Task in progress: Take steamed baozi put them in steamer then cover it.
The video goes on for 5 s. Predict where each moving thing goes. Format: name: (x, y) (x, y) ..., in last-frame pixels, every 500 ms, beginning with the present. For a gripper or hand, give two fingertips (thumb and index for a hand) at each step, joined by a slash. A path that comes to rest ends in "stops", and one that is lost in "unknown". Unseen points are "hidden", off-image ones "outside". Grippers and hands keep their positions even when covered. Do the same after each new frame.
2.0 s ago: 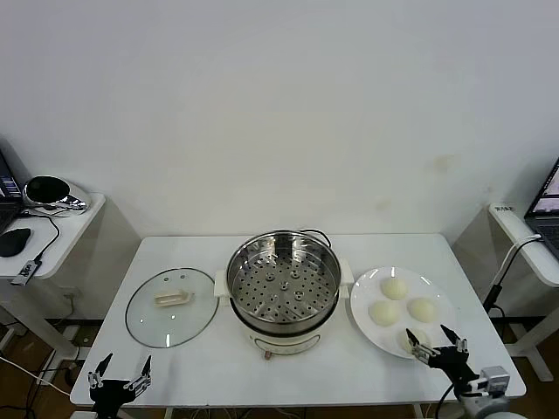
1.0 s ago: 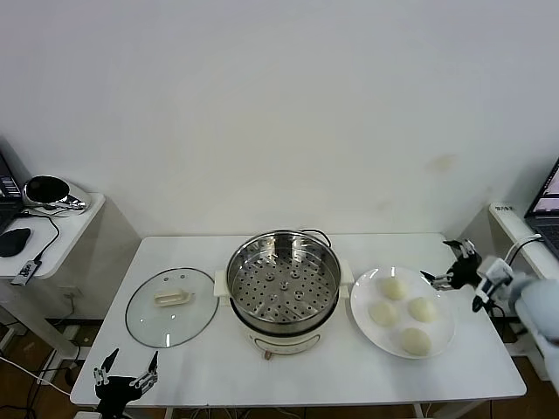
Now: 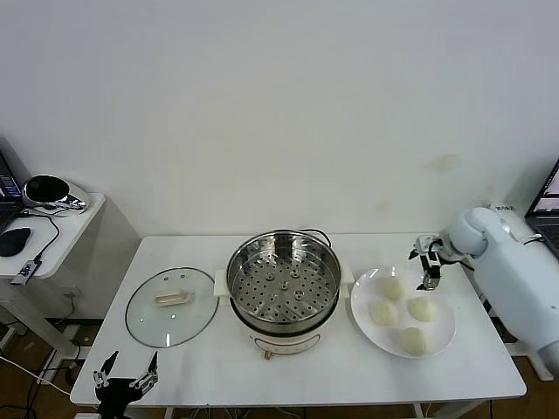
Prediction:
white baozi: (394, 288) (394, 288) (394, 288) (396, 280) (367, 256) (316, 221) (283, 230) (282, 248) (281, 255) (278, 260) (277, 261)
robot's right gripper: (404, 250)/(411, 278) (391, 260)/(398, 287) (389, 262)/(395, 286) (394, 257)/(398, 276) (362, 209)/(367, 229) (291, 195)/(303, 214) (264, 219)/(285, 231) (269, 241)/(292, 246) (268, 246)/(290, 250) (258, 245)/(289, 253) (272, 207)/(301, 226)

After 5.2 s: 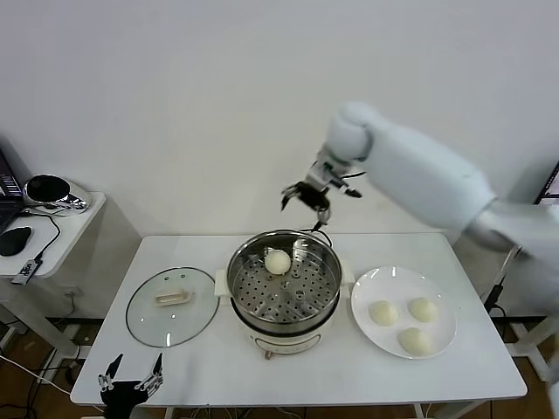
white baozi: (383, 312) (383, 312) (383, 312) (383, 312) (383, 312) (383, 312) (383, 310) (390, 298) (347, 282) (305, 265) (268, 278)
robot's left gripper: (119, 337)/(159, 337) (127, 338)/(167, 338) (128, 345)/(168, 345) (131, 346)/(170, 347) (132, 349)/(171, 349) (133, 349)/(172, 350) (132, 348)/(170, 349) (127, 341)/(166, 342) (124, 341)/(163, 341) (115, 342)/(156, 342) (116, 339)/(157, 338)
robot's right gripper: (300, 190)/(323, 217) (370, 218)/(379, 251) (382, 260)/(388, 292) (380, 276)/(385, 307) (380, 283)/(385, 313) (381, 285)/(386, 315) (384, 287)/(387, 310) (389, 267)/(391, 289) (349, 232)/(353, 256) (296, 248)/(301, 272) (263, 259)/(268, 282)

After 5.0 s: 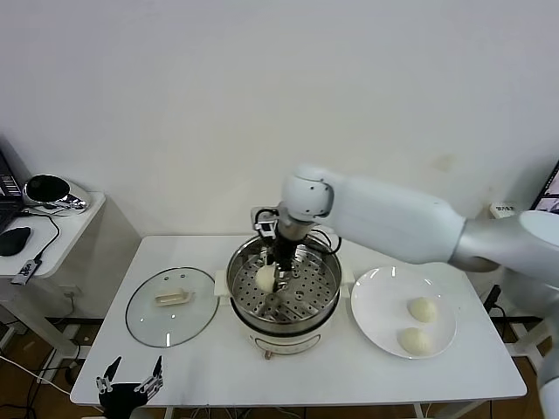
white baozi: (268, 278) (252, 278) stops
white baozi: (415, 341) (415, 341) (415, 341) (415, 341) (415, 341) (415, 341) (415, 341) (415, 341) (417, 336) (399, 319) (350, 282)
robot's left gripper: (116, 339)/(157, 338) (116, 343)/(157, 341) (121, 345)/(161, 343) (123, 345)/(163, 345) (131, 347)/(170, 347) (134, 356)/(173, 356) (133, 359)/(172, 359) (136, 360)/(174, 360) (138, 360)/(176, 361) (142, 355)/(180, 356) (137, 345)/(176, 345)
robot's right gripper: (263, 259)/(268, 282) (250, 260)/(254, 282) (254, 254)/(259, 285) (300, 231)/(308, 263) (383, 254)/(396, 288) (413, 292)/(427, 325) (409, 305)/(424, 337) (407, 312)/(421, 344) (411, 319)/(420, 338) (409, 298)/(415, 313) (355, 238)/(363, 252)

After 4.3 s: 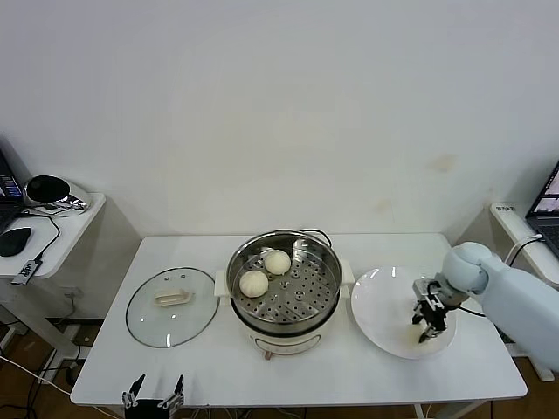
white baozi: (418, 333) (370, 297) (321, 260) (298, 271) (281, 294) (282, 306) stops
human hand: outside outside outside outside outside outside outside (54, 384)/(61, 400) (30, 368)/(31, 386) (17, 373)/(21, 384) (20, 366)/(24, 376)
robot's left gripper: (140, 358)/(178, 359) (140, 351)/(179, 351) (132, 341)/(172, 341) (133, 340)/(174, 339) (133, 342)/(173, 341) (135, 343)/(175, 342) (137, 343)/(177, 342) (139, 341)/(179, 341) (141, 339)/(180, 341) (141, 349)/(180, 351) (141, 355)/(179, 357)
robot's right gripper: (414, 313)/(420, 327) (384, 258)/(390, 272) (308, 237)/(320, 249) (277, 263)/(294, 266) (272, 289)/(289, 286) (273, 302)/(291, 298) (263, 288)/(298, 285) (299, 234)/(332, 252) (381, 224)/(396, 256) (406, 249)/(414, 279) (419, 272)/(429, 301)

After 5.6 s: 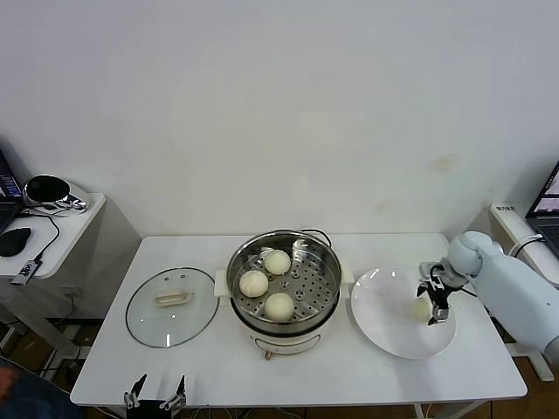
white baozi: (423, 309) (423, 309) (424, 303) (389, 282) (354, 261) (332, 257) (320, 265) (307, 273) stops
human hand: (14, 371)/(17, 381) (8, 370)/(10, 380) (10, 364)/(12, 374) (10, 361)/(13, 371) (11, 357)/(14, 368) outside outside outside outside outside outside
robot's left gripper: (142, 358)/(181, 360) (143, 357)/(182, 359) (145, 355)/(183, 357) (146, 347)/(184, 349) (142, 342)/(181, 343) (142, 334)/(181, 335) (141, 332)/(180, 332) (143, 333)/(181, 332) (143, 333)/(181, 332) (144, 327)/(183, 327) (135, 308)/(174, 307)
robot's right gripper: (419, 284)/(429, 312) (419, 283)/(428, 312) (422, 282)/(428, 301) (399, 249)/(404, 267) (351, 230)/(357, 250) (315, 237)/(322, 255) (306, 249)/(313, 267) (305, 255)/(312, 273) (309, 239)/(317, 268) (329, 201)/(328, 232) (367, 167)/(349, 196)

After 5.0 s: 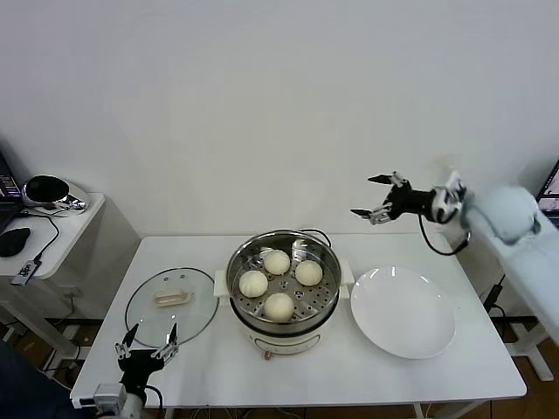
robot's left gripper: (135, 308)/(174, 307) (131, 287)/(169, 290) (125, 268)/(159, 283) (153, 267)/(166, 289) (157, 262)/(166, 283) (156, 259)/(164, 280) (156, 255)/(163, 276) (156, 251)/(164, 272) (156, 248)/(164, 269) (157, 260)/(161, 270) (155, 263)/(156, 264)
robot's right gripper: (367, 167)/(349, 196) (409, 200)/(379, 214) (440, 256)/(407, 258) (450, 276)/(416, 275) (457, 281)/(422, 278) (460, 282)/(425, 278) (461, 283)/(426, 280) (463, 286)/(427, 282) (466, 286)/(430, 282) (465, 286)/(429, 283) (460, 284)/(424, 281)

